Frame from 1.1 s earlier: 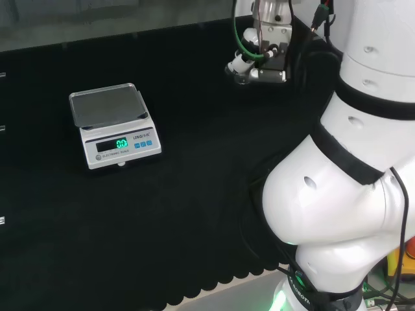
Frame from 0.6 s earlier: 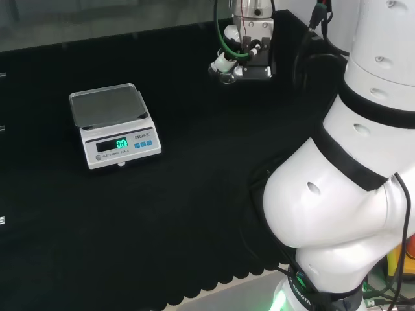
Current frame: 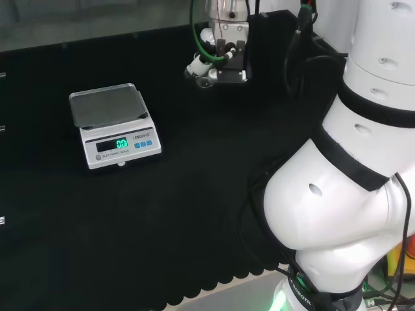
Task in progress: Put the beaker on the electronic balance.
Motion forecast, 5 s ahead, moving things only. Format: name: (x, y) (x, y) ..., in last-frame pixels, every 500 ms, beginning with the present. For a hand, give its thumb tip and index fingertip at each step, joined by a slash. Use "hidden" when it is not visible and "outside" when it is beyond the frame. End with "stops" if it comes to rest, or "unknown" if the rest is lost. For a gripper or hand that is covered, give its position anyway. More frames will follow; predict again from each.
clear glass beaker: (204, 70) (206, 64) (192, 60) (175, 58) (157, 63) (139, 69) (126, 75) (115, 81) (97, 84) (95, 88) (104, 95)
robot hand: (188, 73)/(211, 74) (193, 67)/(216, 68) (178, 63)/(201, 63) (161, 61)/(185, 61) (143, 67)/(168, 65) (126, 73)/(151, 70) (112, 80)/(138, 76) (102, 87)/(127, 82) (82, 90)/(108, 85) (80, 94)/(106, 88) (90, 99)/(115, 94)

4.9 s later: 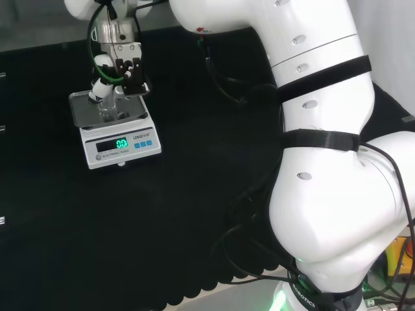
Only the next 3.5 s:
robot hand: (91, 98)/(116, 94) (85, 101)/(110, 97) (84, 101)/(111, 97) (83, 100)/(111, 97) (89, 102)/(117, 98) (92, 97)/(126, 94) (95, 85)/(133, 84) (107, 78)/(148, 81)

